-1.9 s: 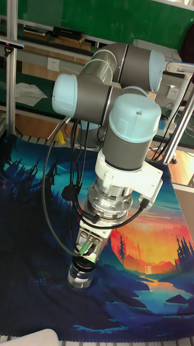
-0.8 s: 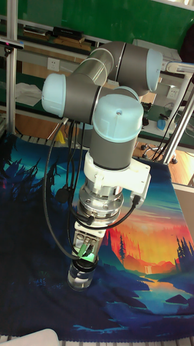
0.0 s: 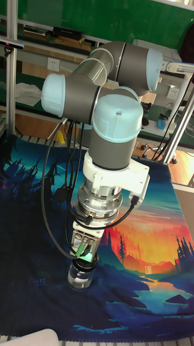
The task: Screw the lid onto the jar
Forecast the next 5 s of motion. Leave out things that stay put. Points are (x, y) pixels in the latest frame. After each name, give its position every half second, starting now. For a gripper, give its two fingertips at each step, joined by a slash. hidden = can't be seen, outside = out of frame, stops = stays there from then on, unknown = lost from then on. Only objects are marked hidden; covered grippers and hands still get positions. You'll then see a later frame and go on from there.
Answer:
black jar lid with knob: (85, 262) (85, 262) (85, 262) (85, 262) (84, 263) (84, 264) (83, 266) (82, 268) stops
clear glass jar: (81, 275) (81, 275) (81, 275) (81, 275) (81, 276) (80, 278) (79, 280) (78, 282) (77, 284) stops
robot gripper: (84, 261)/(89, 252) (84, 261)/(88, 253) (84, 261)/(88, 254) (83, 261)/(88, 254) (83, 261)/(89, 255) (82, 261)/(89, 256) (80, 263)/(88, 258) (79, 265)/(88, 260) (77, 265)/(88, 263) (77, 264)/(89, 263) (77, 264)/(89, 264)

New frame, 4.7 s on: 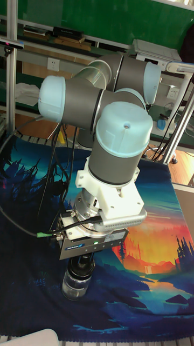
black jar lid with knob: (81, 267) (81, 269) (80, 270) (79, 272) (80, 271) (81, 269) (82, 267) stops
robot gripper: (78, 264)/(90, 262) (77, 265)/(89, 264) (76, 266)/(89, 266) (75, 267)/(87, 269) (75, 266)/(88, 267) (76, 264)/(88, 265) (77, 262)/(89, 263) stops

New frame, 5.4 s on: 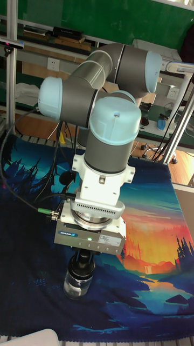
black jar lid with knob: (82, 266) (84, 264) (85, 263) (85, 263) (85, 263) (85, 263) (86, 263) (87, 264) stops
clear glass jar: (78, 282) (80, 281) (81, 279) (81, 279) (81, 279) (82, 280) (82, 280) stops
robot gripper: (77, 260)/(90, 263) (76, 256)/(93, 258) (73, 255)/(97, 254) (68, 255)/(98, 254) (74, 255)/(94, 253) (82, 255)/(95, 253) (82, 255)/(97, 253) (81, 255)/(99, 253) (80, 256)/(101, 253) (82, 257)/(102, 253) (83, 259)/(102, 254)

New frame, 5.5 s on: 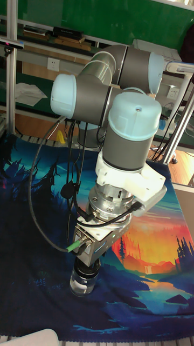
robot gripper: (84, 261)/(103, 254) (83, 261)/(100, 253) (82, 262)/(96, 252) (82, 262)/(93, 251) (83, 263)/(93, 252) (85, 264)/(92, 252) (85, 265)/(91, 254) (84, 265)/(90, 257) (84, 265)/(90, 258) (84, 264)/(90, 258) (83, 263)/(90, 258)

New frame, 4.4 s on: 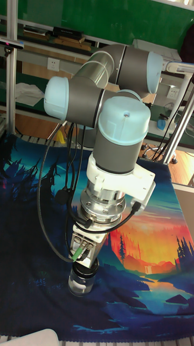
black jar lid with knob: (85, 266) (85, 266) (84, 266) (84, 266) (84, 267) (85, 268) (84, 269) (84, 270) (86, 272) (87, 274) (88, 274)
clear glass jar: (82, 281) (81, 281) (80, 281) (80, 281) (81, 281) (82, 282) (81, 283) (81, 285) (82, 287) (83, 288) (84, 288)
robot gripper: (84, 264)/(90, 258) (83, 263)/(90, 258) (82, 262)/(91, 258) (82, 262)/(91, 258) (82, 263)/(92, 260) (82, 264)/(93, 261) (81, 265)/(93, 263) (81, 265)/(93, 265) (82, 267)/(94, 268) (83, 268)/(96, 270) (84, 268)/(96, 271)

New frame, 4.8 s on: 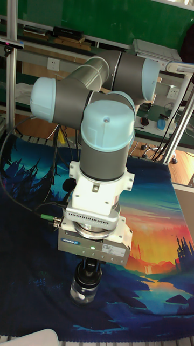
black jar lid with knob: (88, 275) (87, 272) (87, 271) (87, 270) (87, 268) (87, 265) (86, 260) (86, 254) (85, 249) (84, 247) (81, 249)
clear glass jar: (84, 289) (84, 287) (84, 286) (83, 285) (83, 283) (83, 281) (82, 275) (82, 270) (81, 265) (80, 263) (77, 265)
robot gripper: (84, 269)/(96, 272) (83, 267)/(96, 269) (83, 265)/(95, 268) (83, 264)/(95, 267) (83, 262)/(95, 265) (83, 260)/(95, 262) (82, 254)/(95, 257) (81, 249)/(94, 251) (81, 243)/(94, 246) (80, 241)/(92, 243) (77, 243)/(89, 246)

